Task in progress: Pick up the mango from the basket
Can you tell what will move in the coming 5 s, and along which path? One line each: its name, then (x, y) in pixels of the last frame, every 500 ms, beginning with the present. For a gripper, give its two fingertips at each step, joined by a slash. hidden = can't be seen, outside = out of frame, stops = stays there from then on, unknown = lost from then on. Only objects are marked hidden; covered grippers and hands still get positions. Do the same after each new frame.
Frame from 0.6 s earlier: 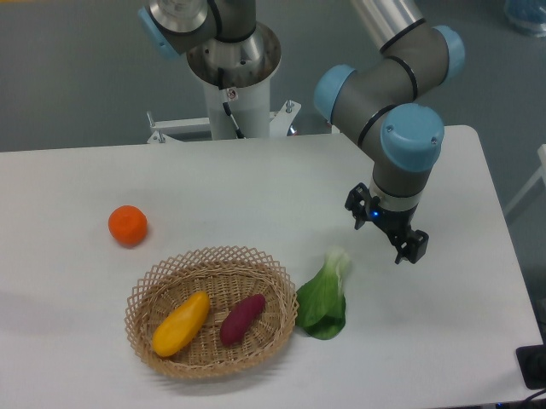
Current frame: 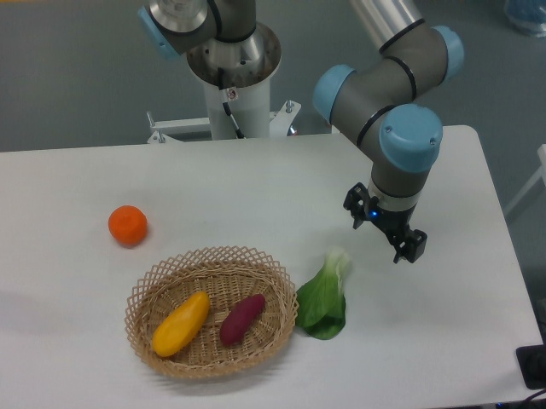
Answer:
yellow mango: (181, 323) (181, 323) (181, 323) (181, 323) (181, 323) (181, 323) (181, 323) (180, 321) (179, 318) (177, 316) (236, 300)
gripper: (398, 257)/(360, 226) (375, 263)/(335, 235) (324, 282)/(284, 253) (275, 293)/(233, 265) (232, 306)/(191, 278) (199, 321)/(157, 296) (197, 331)/(156, 307) (193, 339)/(152, 315) (179, 332)/(165, 325) (181, 328)/(169, 321) (244, 314)/(229, 308)

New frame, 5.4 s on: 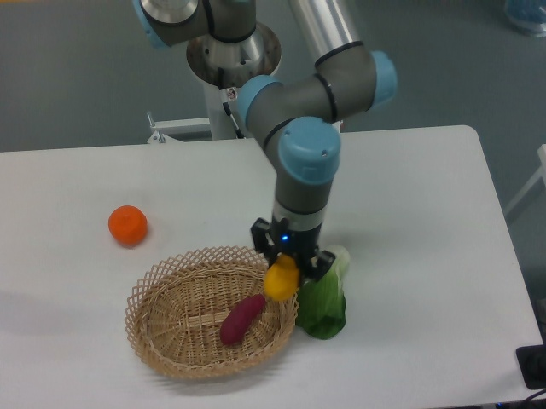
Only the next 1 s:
yellow mango: (288, 269) (340, 253) (375, 243)
gripper: (292, 279)/(277, 271) (350, 260)/(337, 252) (385, 250)/(371, 240)

